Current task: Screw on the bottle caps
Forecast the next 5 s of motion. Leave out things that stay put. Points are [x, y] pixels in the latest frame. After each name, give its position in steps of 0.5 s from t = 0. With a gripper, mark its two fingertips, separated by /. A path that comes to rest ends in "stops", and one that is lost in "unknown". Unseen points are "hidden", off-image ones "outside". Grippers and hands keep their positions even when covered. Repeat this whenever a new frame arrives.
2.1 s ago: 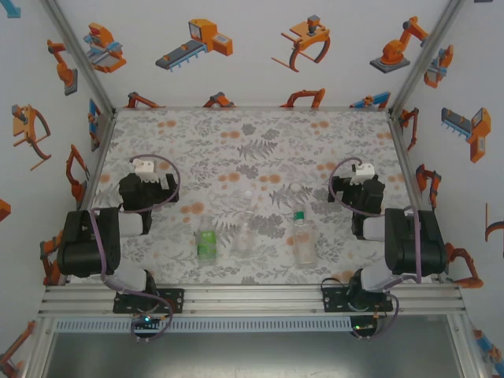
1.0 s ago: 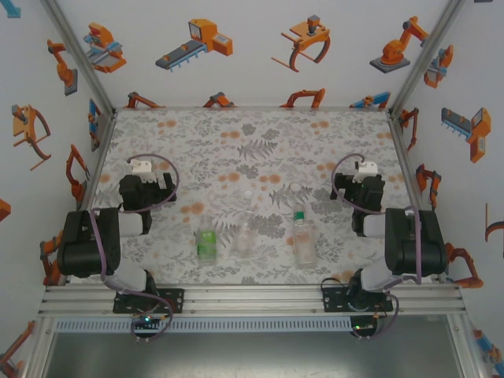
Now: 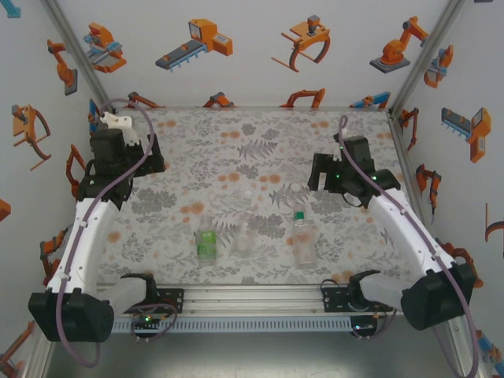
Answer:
clear bottle with dark green band: [303, 238] [303, 238] [303, 238] [302, 236] [299, 225] [292, 210] [272, 179] [265, 169] [265, 167] [265, 167] [258, 164]
robot's left gripper: [129, 148]/[159, 145] [135, 164]/[165, 161] [134, 164]/[162, 159] [136, 164]/[164, 159] [148, 161]/[174, 158] [184, 144]/[203, 152] [237, 158]/[242, 189] [265, 159]/[263, 192] [277, 171]/[271, 196] [276, 178]/[271, 198] [272, 179]/[270, 197]
robot's right gripper: [313, 170]/[336, 173] [291, 199]/[314, 198] [288, 220]/[309, 218] [290, 225]/[307, 223] [290, 220]/[306, 219] [277, 188]/[291, 185] [264, 168]/[272, 156] [263, 164]/[266, 147] [263, 169]/[266, 150] [265, 168]/[268, 149] [271, 171]/[282, 143]

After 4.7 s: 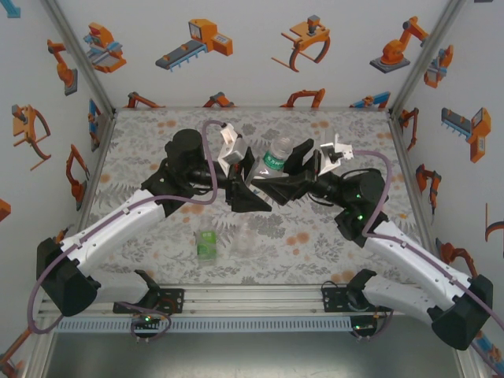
clear bottle with dark green band: [265, 168] [253, 162] [198, 139] [191, 157] [186, 156] stops
white bottle cap: hidden hidden [295, 187] [295, 187] [295, 187] [295, 187] [295, 187] [293, 193] [289, 203] [288, 215] [287, 226]
robot's left gripper: [275, 180]/[271, 198] [255, 166]/[258, 185] [199, 148]/[210, 159] [189, 165]/[201, 176] [181, 161]/[195, 171] stops
robot's right gripper: [265, 168]/[268, 150] [282, 165]/[302, 141] [284, 163]/[310, 156] [291, 171]/[313, 170] [287, 175]/[302, 175] [288, 177]/[302, 177] [288, 175]/[299, 174] [288, 175]/[298, 174] [277, 196]/[288, 194] [277, 215]/[288, 213] [277, 216]/[291, 214]

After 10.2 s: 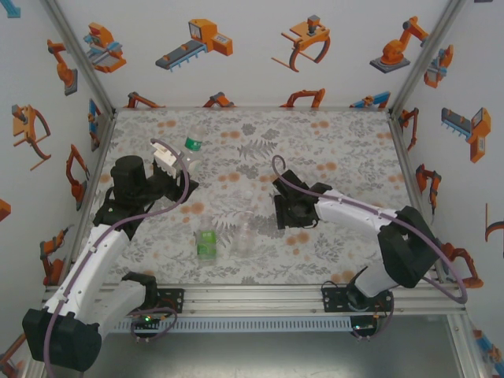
robot's right gripper: [280, 215]/[295, 214] [287, 219]/[301, 219] [287, 217]/[300, 217] [285, 217]/[299, 217] [286, 217]/[300, 217] [286, 218]/[300, 218] [287, 220]/[301, 220] [290, 215]/[305, 216] [291, 217]/[306, 218] [293, 221]/[306, 221] [294, 217]/[298, 218]

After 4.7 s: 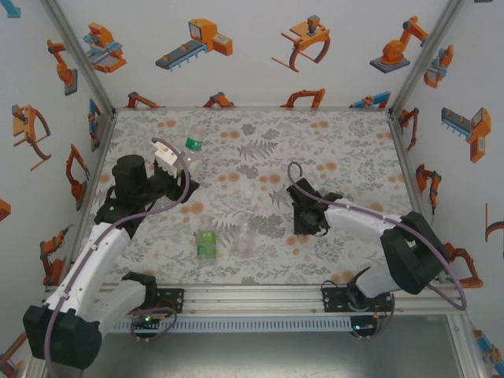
robot's right gripper: [296, 221]/[302, 221] [291, 210]/[294, 211] [288, 209]/[293, 212] [289, 210]/[299, 214] [294, 212]/[306, 216] [296, 204]/[309, 208] [292, 200]/[307, 203] [283, 209]/[299, 209] [284, 210]/[297, 210] stops

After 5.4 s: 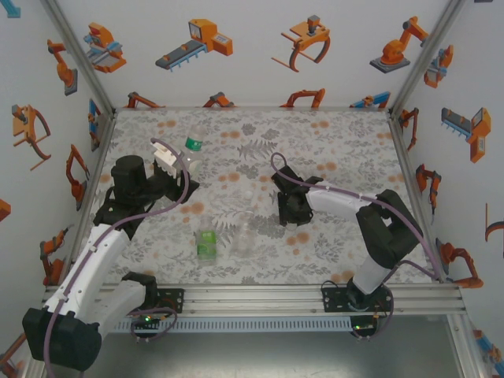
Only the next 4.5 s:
clear bottle with dark green band: [188, 156] [191, 158] [202, 166] [221, 190] [229, 209] [230, 212] [231, 216] stops
white bottle cap: [291, 226] [290, 225] [289, 215] [281, 193] [270, 197] [265, 206] [265, 211] [264, 216] [263, 217] [259, 213]
robot's left gripper: [187, 163]/[199, 173] [187, 163]/[200, 173] [201, 170]/[211, 183] [220, 188]/[224, 206] [227, 203]/[229, 221] [228, 205]/[229, 223] [227, 209]/[228, 228] [229, 215]/[229, 233] [229, 216]/[228, 234] [228, 212]/[228, 231]
robot's right gripper: [284, 213]/[296, 213] [284, 214]/[295, 213] [281, 197]/[292, 196] [276, 176]/[285, 166] [264, 199]/[266, 185] [254, 208]/[255, 194] [252, 214]/[252, 200] [254, 224]/[253, 209] [253, 223]/[253, 208] [251, 206]/[256, 197]

